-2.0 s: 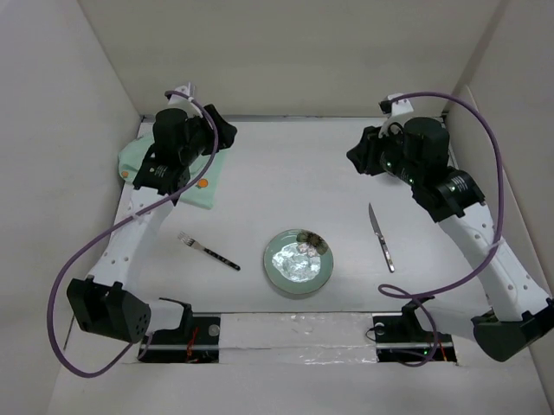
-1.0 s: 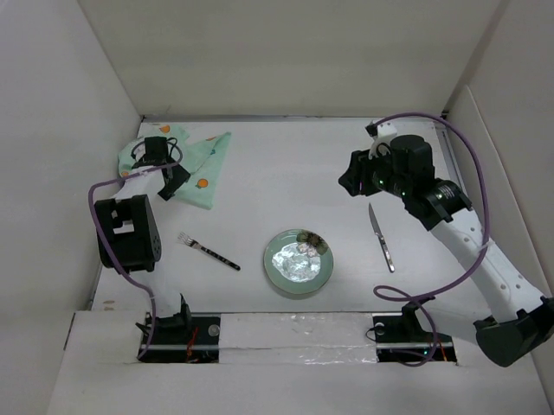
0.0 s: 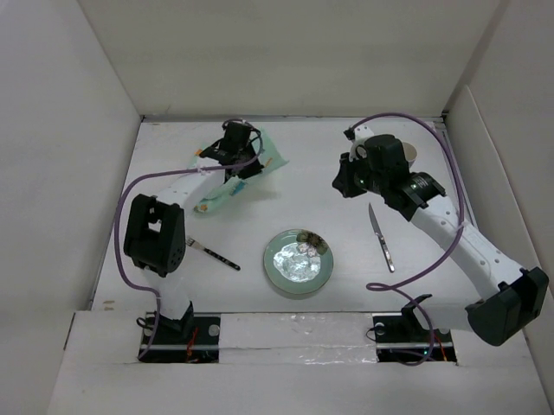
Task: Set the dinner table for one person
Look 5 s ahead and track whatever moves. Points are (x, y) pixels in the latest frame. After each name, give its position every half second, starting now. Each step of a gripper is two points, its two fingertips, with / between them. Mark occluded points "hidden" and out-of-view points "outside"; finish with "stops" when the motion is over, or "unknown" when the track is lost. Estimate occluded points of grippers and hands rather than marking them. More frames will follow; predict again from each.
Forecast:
green patterned cloth placemat: (235, 173) (259, 184) (261, 185) (261, 185) (262, 183) (262, 182) (262, 182) (249, 138) (261, 151) (253, 184) (253, 186)
robot's left gripper: (259, 171)/(261, 170) (252, 162)/(268, 159) (264, 169)/(279, 171) (263, 179)/(279, 182) (267, 176)/(269, 176) (208, 163)/(227, 159) (231, 173)/(233, 173) (190, 112)/(192, 110) (187, 150)/(208, 139) (193, 186)/(213, 178) (211, 197)/(218, 195)
robot's right gripper: (332, 183)/(332, 183) (332, 188)/(332, 188) (322, 202)/(337, 203) (313, 194)/(326, 197) (318, 186)/(318, 186) (317, 163)/(317, 163) (318, 169)/(318, 169) (342, 118)/(342, 118) (330, 78)/(344, 82) (333, 151)/(336, 151) (327, 168)/(340, 169)

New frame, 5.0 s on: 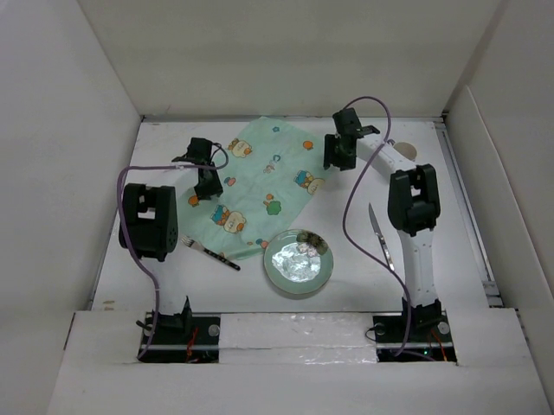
green patterned cloth placemat: (253, 186) (257, 183) (261, 175) (261, 175) (262, 175) (264, 176) (268, 178) (268, 178) (272, 179) (279, 186) (280, 187)
robot's left gripper: (211, 197)/(218, 195) (222, 175)/(224, 174) (234, 153)/(235, 153) (208, 167)/(218, 163) (204, 180)/(219, 174) (199, 186)/(217, 179) (197, 194)/(216, 186) (198, 190)/(216, 182) (198, 191)/(215, 183) (201, 198)/(217, 190) (198, 191)/(214, 185)
robot's right gripper: (327, 168)/(340, 169) (326, 173)/(334, 174) (335, 197)/(335, 197) (325, 169)/(338, 171) (342, 165)/(354, 166) (346, 173)/(346, 173) (363, 206)/(365, 207) (350, 168)/(364, 170) (356, 181)/(356, 181) (367, 212)/(367, 212) (362, 211)/(362, 211)

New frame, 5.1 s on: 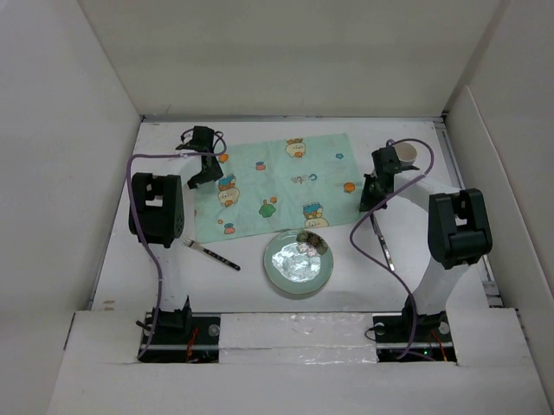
green plate with flower: (298, 261) (298, 261) (298, 261) (298, 261) (297, 262) (294, 262) (291, 243) (276, 169) (277, 173) (278, 180) (278, 180)
robot's left gripper: (197, 186)/(213, 180) (194, 177)/(211, 172) (193, 171)/(209, 165) (212, 116)/(215, 115) (214, 163)/(224, 160) (207, 160)/(218, 157) (199, 153)/(211, 150) (203, 154)/(214, 151) (204, 157)/(215, 154) (206, 158)/(217, 155) (212, 158)/(214, 157)
robot's right gripper: (361, 210)/(361, 210) (361, 213)/(361, 213) (360, 212)/(366, 213) (361, 207)/(361, 207) (327, 257)/(338, 258) (315, 255)/(316, 255) (315, 220)/(315, 220) (301, 167)/(301, 167) (301, 176)/(301, 176) (300, 178)/(311, 185) (383, 161)/(383, 161)

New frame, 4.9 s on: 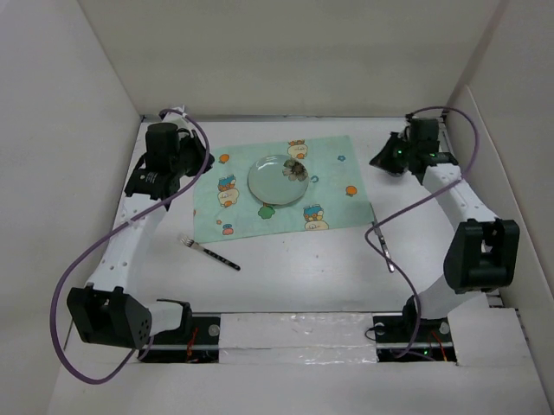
blue-grey mug: (401, 158) (401, 158) (401, 158) (400, 156) (399, 143) (351, 133) (341, 144) (339, 148) stops
robot's left gripper: (211, 157)/(213, 157) (213, 161)/(220, 159) (213, 161)/(221, 159) (217, 166)/(224, 164) (217, 166)/(224, 164) (215, 165)/(222, 163) (214, 165)/(221, 163) (213, 165)/(221, 163) (214, 145)/(217, 144) (183, 145)/(187, 142) (183, 149)/(188, 145)
robot's right gripper: (369, 162)/(369, 162) (419, 156)/(427, 162) (421, 167)/(426, 170) (418, 152)/(428, 159) (412, 156)/(414, 157) (357, 129)/(359, 129) (352, 149)/(354, 149) (344, 139)/(356, 142) (334, 128)/(334, 128) (240, 256)/(250, 244) (224, 265)/(233, 252)

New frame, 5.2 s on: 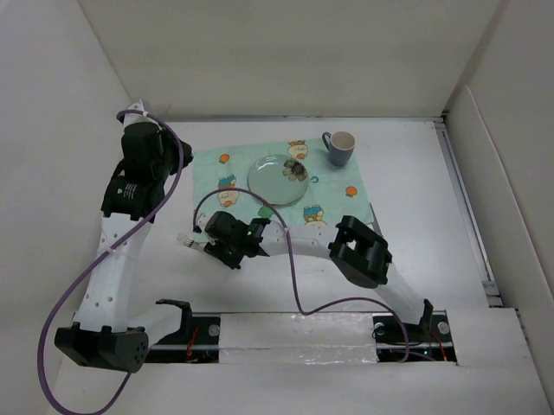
black-handled fork: (209, 252) (220, 210) (230, 175) (235, 190) stops
table knife: (381, 237) hidden hidden (381, 237) (381, 237) (381, 237) (381, 237) (382, 237) (391, 229) (376, 203) (322, 178)
robot's left gripper: (183, 149)/(188, 145) (171, 145)/(181, 140) (183, 156)/(193, 152) (194, 163)/(204, 159) (202, 163)/(204, 162) (216, 177)/(218, 177) (218, 177)/(220, 177) (217, 182)/(220, 181) (217, 182)/(219, 181) (220, 184)/(222, 183) (219, 178)/(225, 176)
robot's right gripper: (226, 262)/(230, 255) (223, 248)/(223, 248) (238, 193)/(238, 193) (238, 205)/(238, 205) (252, 207)/(252, 207) (377, 232)/(388, 240) (386, 244)/(398, 252) (381, 246)/(395, 252) (387, 245)/(387, 245) (377, 188)/(378, 188) (324, 189)/(325, 189)

